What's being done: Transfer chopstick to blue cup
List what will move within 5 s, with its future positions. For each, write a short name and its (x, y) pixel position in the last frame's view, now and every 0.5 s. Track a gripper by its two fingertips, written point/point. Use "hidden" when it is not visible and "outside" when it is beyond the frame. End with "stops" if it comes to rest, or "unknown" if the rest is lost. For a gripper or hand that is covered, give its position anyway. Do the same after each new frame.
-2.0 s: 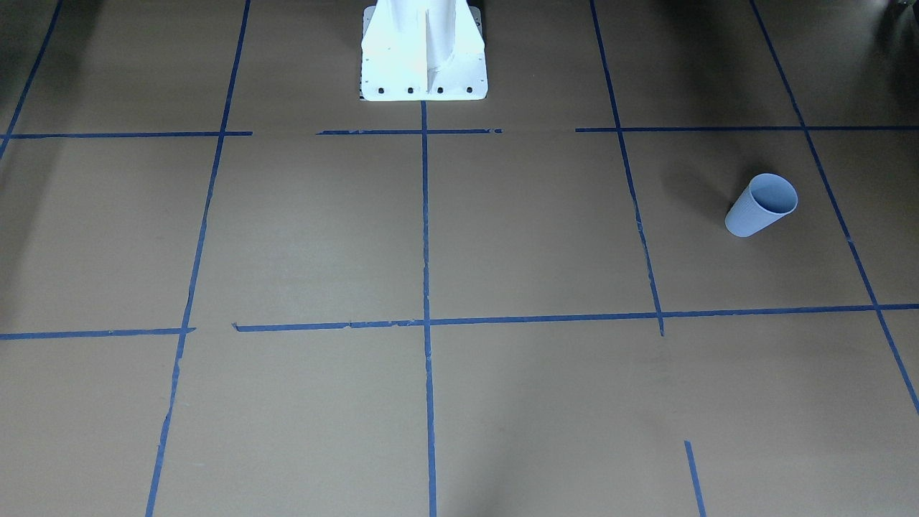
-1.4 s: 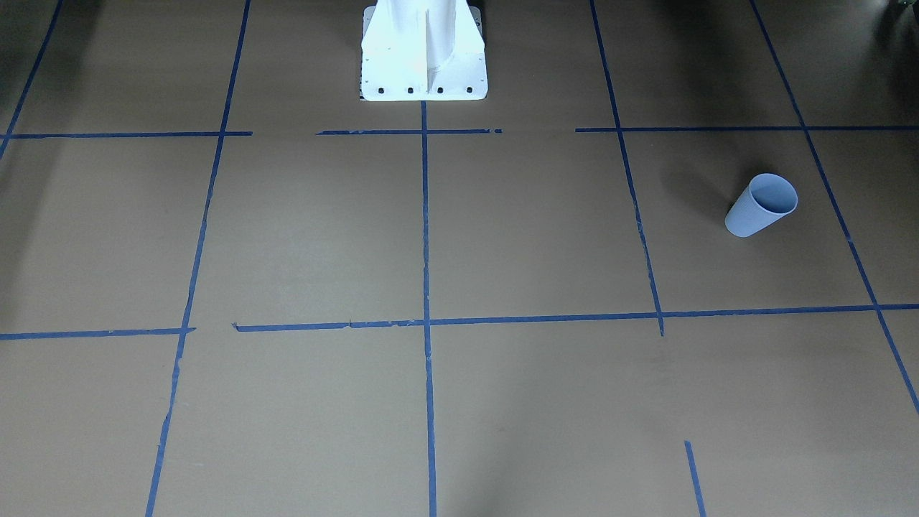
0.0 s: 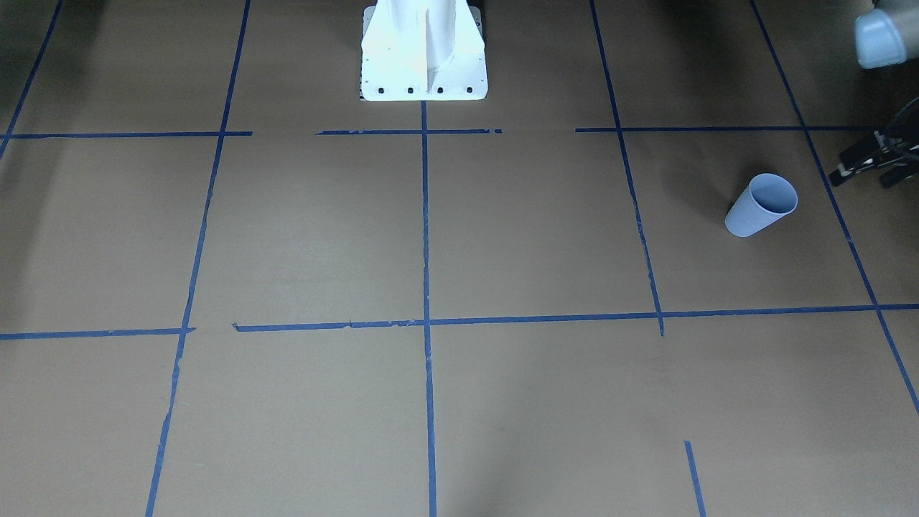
blue cup: (760, 205) (760, 205) (760, 205) (755, 204) (739, 203) (619, 203) (503, 205) (456, 215) (441, 222) (432, 227) (432, 226)
robot's left gripper: (879, 184)/(832, 182) (828, 200)/(785, 198) (815, 203)/(773, 202) (789, 207)/(771, 207) (771, 200)/(769, 200) (702, 194)/(699, 194) (527, 200)/(524, 200) (466, 214)/(464, 215) (453, 217)/(450, 218) (470, 212)/(434, 215) (531, 206)/(474, 209)

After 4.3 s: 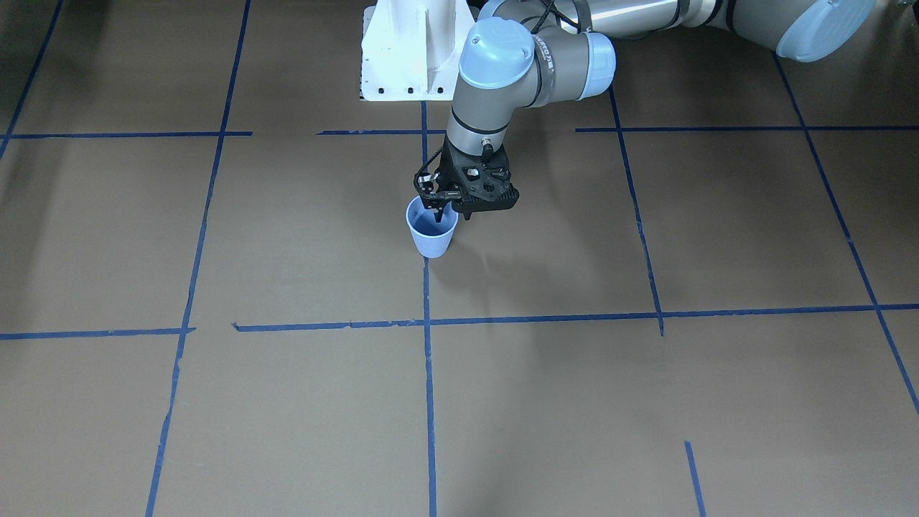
robot's left gripper: (463, 215)/(439, 217) (502, 209)/(448, 213) (600, 201)/(537, 202) (662, 204)/(597, 203) (665, 201)/(599, 199) (664, 201)/(598, 198) (665, 201)/(599, 199) (665, 200)/(599, 197) (666, 191)/(600, 187) (672, 183)/(606, 179) (715, 187)/(649, 182)

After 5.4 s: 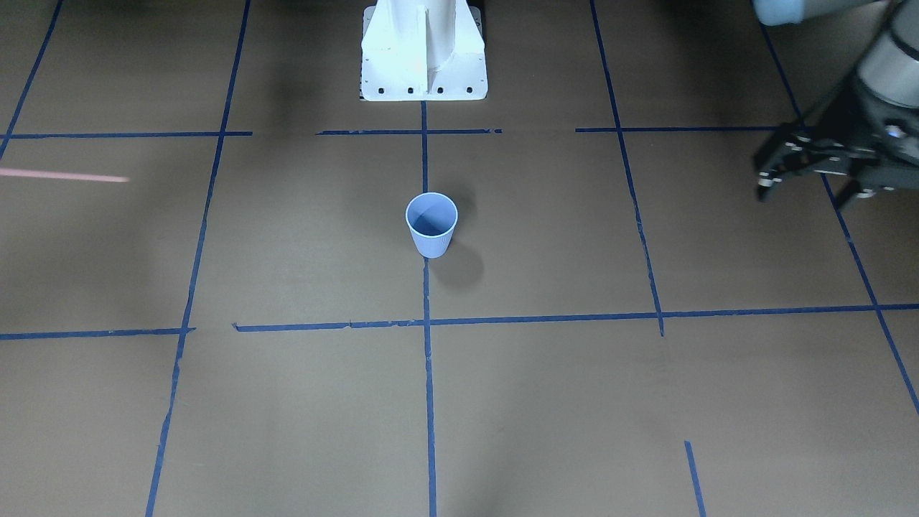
pink chopstick: (52, 175) (241, 173) (310, 183) (364, 194) (418, 206) (424, 220) (421, 233) stops
robot's left gripper: (832, 207)/(760, 197) outside/(873, 211) outside/(887, 212) outside/(887, 212) outside/(888, 213) outside/(888, 214) outside/(891, 213) outside/(906, 209) outside outside outside
robot's right gripper: outside (216, 185)/(208, 184) (376, 198)/(369, 197) (427, 213)/(420, 213) (424, 213)/(418, 212) (434, 209)/(407, 206) (401, 198)/(336, 193) (183, 192)/(108, 198) outside outside outside

